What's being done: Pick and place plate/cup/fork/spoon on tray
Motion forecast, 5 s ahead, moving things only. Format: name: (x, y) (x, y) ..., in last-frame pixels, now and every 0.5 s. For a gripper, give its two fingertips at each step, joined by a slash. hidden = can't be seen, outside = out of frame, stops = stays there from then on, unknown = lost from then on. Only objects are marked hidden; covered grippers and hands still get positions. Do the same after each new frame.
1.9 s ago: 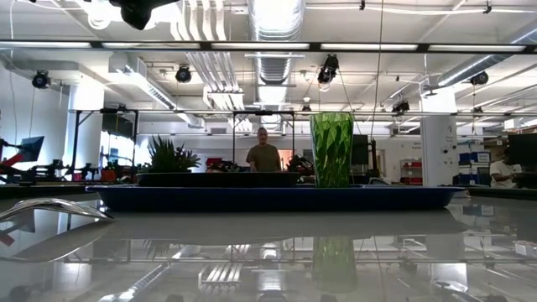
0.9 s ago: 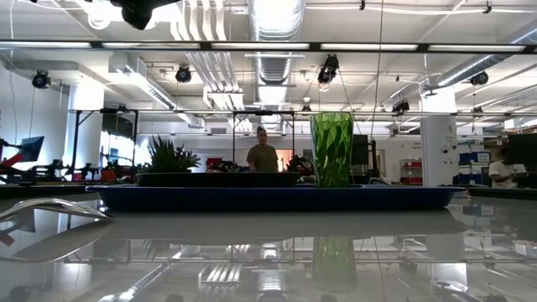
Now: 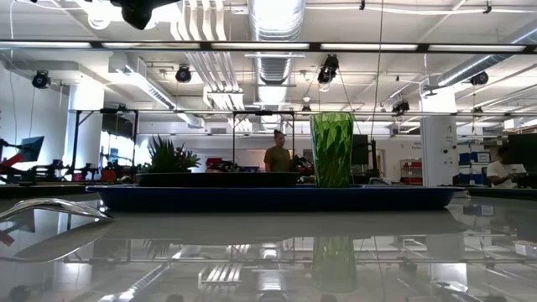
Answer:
fork with pale wooden handle: hidden (502, 123) (439, 131) (400, 147) (388, 164) (389, 173) (389, 177) hidden hidden hidden hidden
robot's right gripper: outside (509, 114)/(510, 114) (386, 111)/(387, 111) (378, 133)/(379, 133) (368, 143)/(369, 144) (373, 152)/(374, 152) (377, 163)/(378, 164) (368, 161)/(380, 165) (356, 153)/(358, 155) (372, 176)/(373, 176) (381, 174)/(381, 174)

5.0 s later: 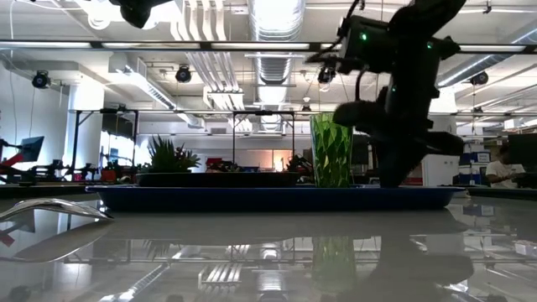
metal spoon with wooden handle: (46, 209) (46, 209) (46, 209) (46, 209) (46, 209) (46, 209) (46, 209) (46, 209) (57, 169) (67, 130) (59, 15)
robot's left gripper: outside (178, 2)/outside (17, 52)/(13, 35) outside (33, 91)/(33, 91) outside outside outside/(5, 188) outside outside outside
robot's right gripper: (381, 174)/(381, 174) (340, 107)/(340, 108) (359, 71)/(359, 71) outside outside outside outside stops

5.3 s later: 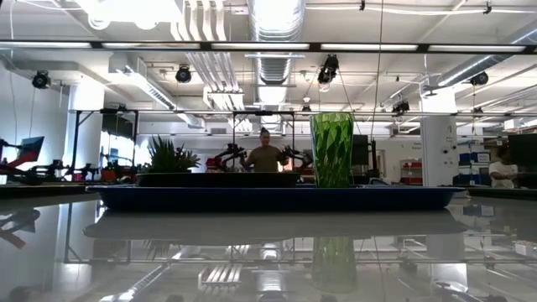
metal spoon with wooden handle: hidden (262, 35) (268, 39) (278, 44) (283, 44) (294, 47) (309, 54) (309, 53) (300, 49) (293, 36) (288, 21)
robot's left gripper: outside outside outside outside outside outside (274, 21)/(287, 16) (297, 55)/(315, 52) (286, 68)/(303, 69) (297, 68)/(302, 68) (318, 46)/(322, 44)

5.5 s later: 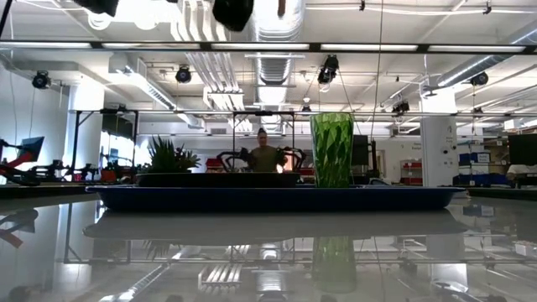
metal spoon with wooden handle: (282, 5) (276, 3) (272, 1) hidden hidden hidden (369, 62) (373, 117) (374, 170) (356, 181) hidden
robot's right gripper: outside outside outside outside outside outside (347, 71)/(349, 72) (344, 127)/(346, 127) (354, 161)/(357, 161) (340, 167)/(343, 168) (337, 172)/(346, 174)

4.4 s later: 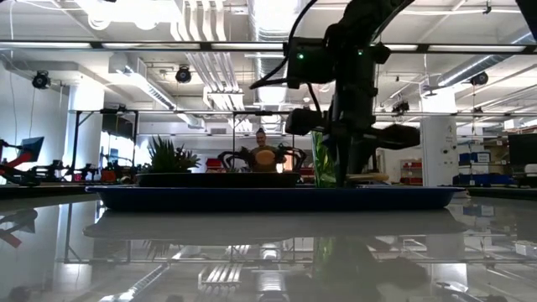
robot's left gripper: outside outside outside outside (117, 17)/(116, 16) (103, 15)/(103, 15) (102, 26)/(102, 26) (93, 31)/(93, 31) (87, 32)/(87, 32) (88, 38)/(88, 38) (88, 39)/(88, 39)
robot's right gripper: (342, 166)/(345, 166) (339, 173)/(345, 174) (333, 159)/(348, 162) (323, 97)/(326, 98) (348, 62)/(346, 66) (402, 33)/(396, 37) (431, 21)/(425, 25) (455, 21)/(448, 23) (461, 46)/(452, 47) (461, 53)/(451, 55) (461, 53)/(451, 56)

